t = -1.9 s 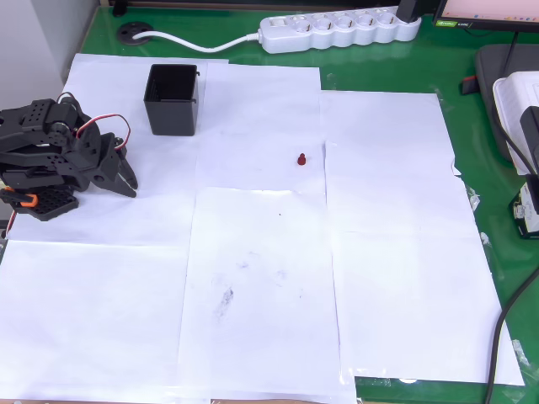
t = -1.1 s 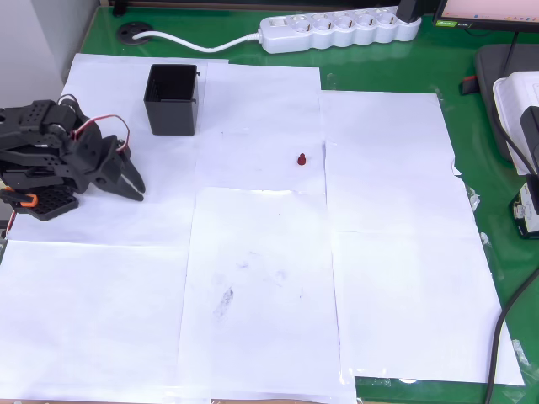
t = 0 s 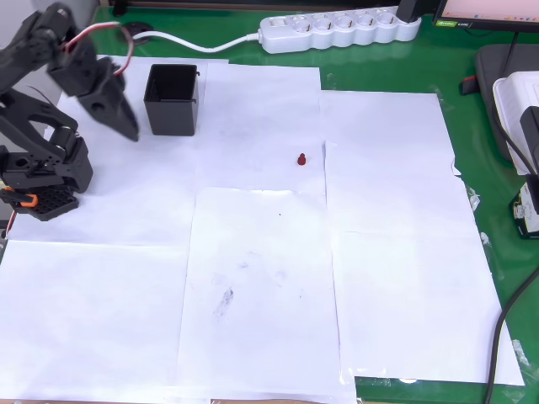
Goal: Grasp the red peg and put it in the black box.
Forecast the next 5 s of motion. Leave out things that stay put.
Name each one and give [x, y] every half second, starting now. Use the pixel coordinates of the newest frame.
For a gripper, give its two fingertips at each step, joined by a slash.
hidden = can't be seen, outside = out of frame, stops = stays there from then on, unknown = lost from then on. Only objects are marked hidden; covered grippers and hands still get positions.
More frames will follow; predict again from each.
black robot gripper: [137, 141]/[138, 131] [192, 145]/[192, 136] [234, 153]/[234, 145] [249, 165]/[248, 157] [253, 170]/[252, 163] [257, 168]/[254, 159] [260, 162]/[256, 148] [263, 157]/[258, 137] [269, 162]/[264, 140] [273, 175]/[269, 151] [286, 179]/[282, 154]

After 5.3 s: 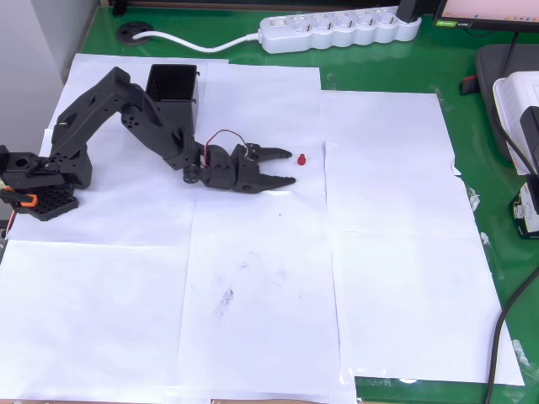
red peg: [302, 160] [302, 160] [302, 160] [302, 160] [302, 161] [303, 163] [304, 168] [307, 163] [312, 153] [280, 122] [240, 85]
black robot gripper: [295, 180]/[291, 155] [302, 179]/[298, 154] [308, 178]/[305, 152] [308, 175]/[304, 151] [307, 174]/[305, 155] [307, 174]/[305, 159] [307, 174]/[306, 165] [309, 169]/[309, 160] [313, 159]/[314, 150] [281, 128]/[282, 119] [240, 91]/[241, 82]

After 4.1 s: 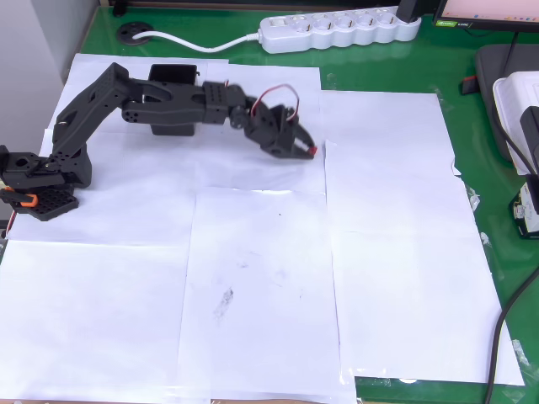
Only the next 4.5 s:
red peg: [312, 151] [272, 115] [232, 78] [200, 48] hidden hidden hidden [178, 104] stops
black robot gripper: [313, 157]/[315, 148] [273, 120]/[274, 111] [232, 83]/[233, 74] [197, 56]/[198, 46] [186, 65]/[189, 52] [175, 75]/[179, 59] [167, 90]/[171, 74] [161, 122]/[163, 112] [142, 177]/[143, 167] [137, 189]/[139, 180]

